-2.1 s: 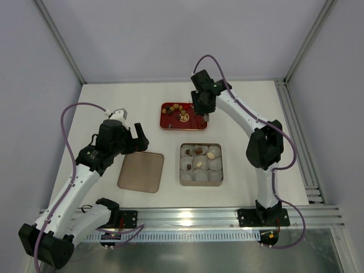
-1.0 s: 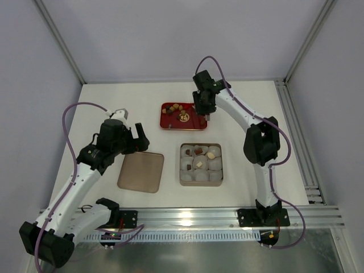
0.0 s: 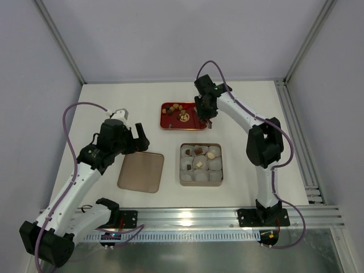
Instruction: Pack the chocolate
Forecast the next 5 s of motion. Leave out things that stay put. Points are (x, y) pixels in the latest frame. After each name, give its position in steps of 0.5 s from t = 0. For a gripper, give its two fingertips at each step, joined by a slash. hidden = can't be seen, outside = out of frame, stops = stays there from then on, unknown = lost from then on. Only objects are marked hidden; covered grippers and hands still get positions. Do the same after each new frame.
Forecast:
metal tongs: (203, 118) (205, 119) (204, 120) (204, 120) (204, 121) (204, 118) (207, 119) (218, 131) (225, 159) (228, 169) (228, 170)
round caramel-coloured chocolate: (196, 110) (197, 116) (196, 117) (196, 117) (197, 117) (195, 114) (197, 114) (204, 122) (208, 150) (212, 161) (214, 166)
robot's right gripper: (201, 120)/(206, 119) (203, 122)/(209, 121) (202, 123)/(209, 121) (201, 123)/(208, 122) (202, 124)/(208, 123) (201, 120)/(207, 119) (203, 120)/(208, 119) (218, 135)/(224, 134) (226, 162)/(232, 161) (228, 175)/(234, 174) (227, 175)/(235, 173)

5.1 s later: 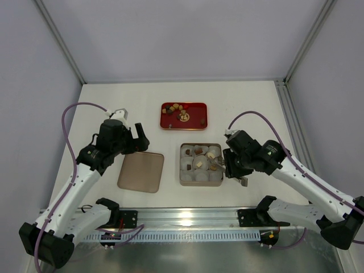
metal tongs: (228, 170) (221, 159) (199, 125) (204, 122) (207, 123) (207, 127) (207, 127) (207, 125) (207, 123) (207, 121) (213, 136)
dark brown oval chocolate: (203, 122) (203, 122) hidden hidden hidden hidden (200, 122) (199, 121) (198, 119) (195, 117) (196, 127)
robot's right gripper: (227, 175)/(235, 173) (220, 164)/(228, 162) (197, 124)/(204, 122) (204, 124)/(211, 122) (206, 129)/(213, 127) (205, 131)/(212, 130) (205, 131)/(210, 130) (205, 128)/(210, 127) (205, 127)/(209, 126) (205, 122)/(210, 121) (212, 139)/(217, 138)

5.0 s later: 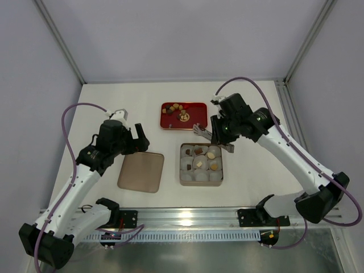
metal tongs: (213, 138) (212, 164) (210, 170) (207, 175) (206, 177) (206, 177) (211, 160) (231, 124) (235, 118) (237, 119) (238, 119)
dark brown oval chocolate: (196, 128) (191, 157) (189, 165) (186, 171) (185, 175) (186, 178) stops
robot's left gripper: (129, 145)/(148, 142) (129, 145)/(148, 142) (128, 145)/(148, 142) (128, 145)/(148, 142) (128, 145)/(148, 142) (128, 145)/(148, 142) (128, 145)/(148, 142) (129, 145)/(149, 142) (131, 146)/(150, 143) (132, 147)/(152, 144) (135, 154)/(153, 150)
robot's right gripper: (213, 142)/(218, 141) (212, 168)/(217, 167) (209, 178)/(213, 176) (207, 181)/(211, 179) (206, 182)/(211, 179) (206, 181)/(212, 179) (211, 166)/(217, 164) (231, 121)/(239, 122) (233, 122)/(239, 124) (231, 124)/(243, 128) (231, 122)/(246, 127)

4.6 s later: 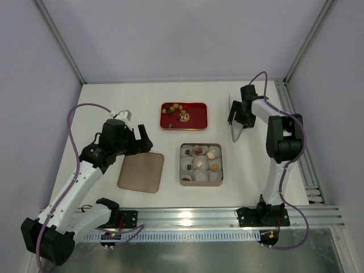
tan square box lid: (141, 172) (141, 172) (141, 172) (141, 172) (143, 170) (147, 165) (151, 164) (154, 164) (156, 163) (157, 163) (172, 133)
robot's left gripper: (133, 147)/(152, 144) (136, 157)/(153, 153) (151, 171)/(163, 171) (158, 169)/(165, 170) (163, 167)/(163, 167) (166, 155)/(167, 155) (169, 154)/(169, 154) (171, 154)/(172, 154) (174, 152)/(174, 152) (168, 148)/(176, 145) (156, 119)/(172, 120)
robot's right gripper: (231, 124)/(244, 128) (232, 119)/(248, 124) (220, 120)/(235, 123) (219, 129)/(234, 131) (214, 137)/(227, 138) (190, 162)/(201, 161) (169, 165)/(179, 166) (164, 163)/(172, 164) (165, 163)/(168, 163) (166, 163)/(168, 163) (181, 137)/(182, 138)

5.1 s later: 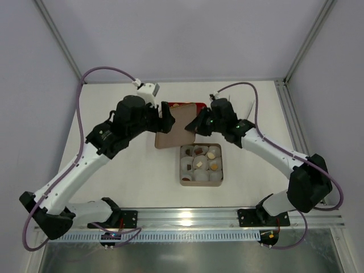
tan square box lid: (176, 126) (182, 111) (187, 98) (189, 100) (192, 103) (191, 107) (190, 107) (188, 108) (186, 110) (184, 116) (201, 140)
robot's left gripper: (158, 116)/(175, 120) (179, 125)/(192, 140) (189, 116)/(196, 127) (192, 124)/(197, 133) (189, 124)/(195, 133) (186, 118)/(192, 125) (189, 121)/(189, 122) (188, 121)/(189, 122) (186, 122)/(187, 123) (182, 115)/(183, 116) (193, 137)/(194, 136)
robot's right gripper: (186, 129)/(187, 130) (198, 103)/(199, 103) (200, 104)/(201, 105) (202, 105)/(203, 106) (205, 106)/(206, 107) (205, 112)/(206, 113) (202, 112)/(203, 112) (201, 110)/(208, 114) (208, 97)/(223, 102) (223, 98)/(239, 104) (219, 124)/(235, 129)

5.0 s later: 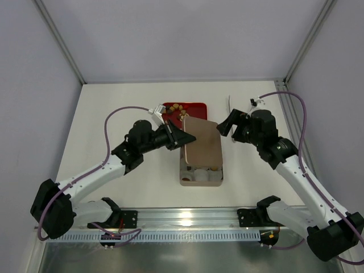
tan square box lid: (203, 143) (205, 150) (205, 155) (203, 156) (201, 157) (200, 158) stops
robot's left gripper: (194, 138)/(195, 137) (198, 145)/(199, 144) (196, 149)/(197, 149) (194, 150)/(194, 149) (192, 152)/(192, 151) (190, 155)/(191, 153) (185, 159)/(189, 154) (180, 162)/(185, 156) (176, 164)/(183, 159) stops
robot's right gripper: (219, 126)/(235, 131) (218, 137)/(233, 142) (217, 143)/(233, 147) (217, 143)/(232, 148) (217, 145)/(232, 149) (216, 145)/(231, 150) (216, 146)/(231, 151) (216, 147)/(231, 152) (216, 147)/(231, 152) (216, 148)/(230, 153) (214, 150)/(228, 154)

